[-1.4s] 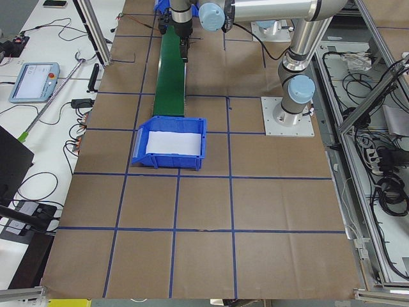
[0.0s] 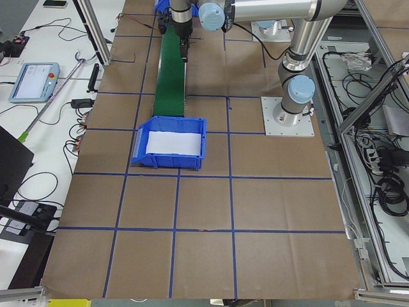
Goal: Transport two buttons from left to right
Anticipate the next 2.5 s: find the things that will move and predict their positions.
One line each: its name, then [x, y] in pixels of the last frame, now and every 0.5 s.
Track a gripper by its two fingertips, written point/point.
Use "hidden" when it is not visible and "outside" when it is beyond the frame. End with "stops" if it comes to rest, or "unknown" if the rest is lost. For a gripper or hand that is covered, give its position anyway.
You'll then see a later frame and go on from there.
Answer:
robot's right gripper: [176, 1]/outside outside outside outside outside outside

